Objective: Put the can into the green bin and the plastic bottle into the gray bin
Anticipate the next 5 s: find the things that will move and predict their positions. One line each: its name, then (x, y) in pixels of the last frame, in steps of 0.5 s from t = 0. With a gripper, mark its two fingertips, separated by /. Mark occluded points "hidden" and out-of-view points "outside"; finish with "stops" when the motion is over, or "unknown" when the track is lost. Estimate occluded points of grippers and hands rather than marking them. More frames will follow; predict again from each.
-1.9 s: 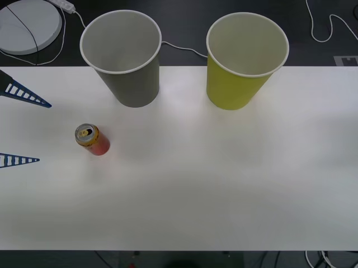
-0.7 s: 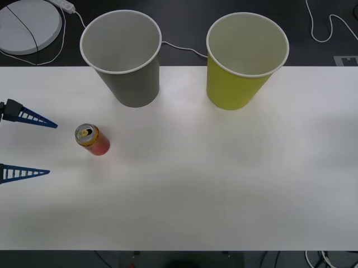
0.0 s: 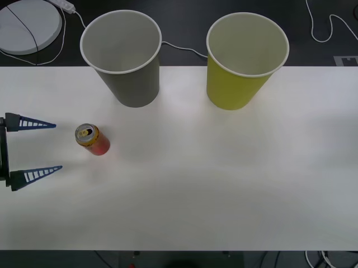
red and gold soda can: (93, 140) (93, 140) (93, 140) (93, 140) (93, 140) (93, 140) (93, 140) (93, 140) (93, 140) (88, 137) (77, 134)
robot's left gripper: (61, 167)/(56, 129) (63, 169)/(53, 133) (67, 170)/(52, 137) (78, 167)/(61, 138) (92, 161)/(73, 136) (104, 156)/(84, 132) (115, 151)/(95, 128) (113, 146)/(99, 130) (108, 140)/(103, 134) (101, 137)/(97, 131) (91, 138)/(88, 131)

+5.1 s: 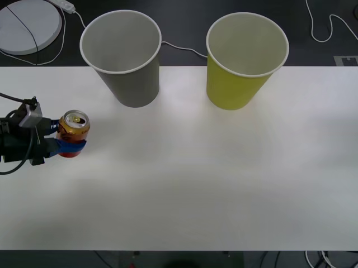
red and gold soda can: (73, 134) (63, 126) (64, 107) (104, 72) (145, 36) (193, 17) (242, 0) (257, 6) (254, 27) (247, 53) (239, 79)
robot's left gripper: (87, 139)/(84, 131) (77, 135)/(75, 126) (80, 117)/(78, 108) (111, 87)/(109, 78) (155, 51)/(152, 42) (209, 18)/(204, 10) (253, 4)/outside (268, 10)/(262, 3) (270, 15)/(263, 8) (279, 22)/outside (266, 14)/outside

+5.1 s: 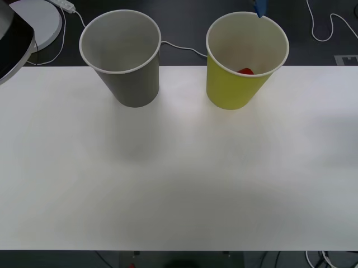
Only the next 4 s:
robot's left gripper: (261, 12)/outside (198, 10)/outside (131, 29)/outside (84, 56)/(85, 19) (59, 86)/(65, 42) (44, 124)/(53, 77) (39, 146)/(49, 100) (41, 158)/(50, 112) (42, 161)/(53, 114)

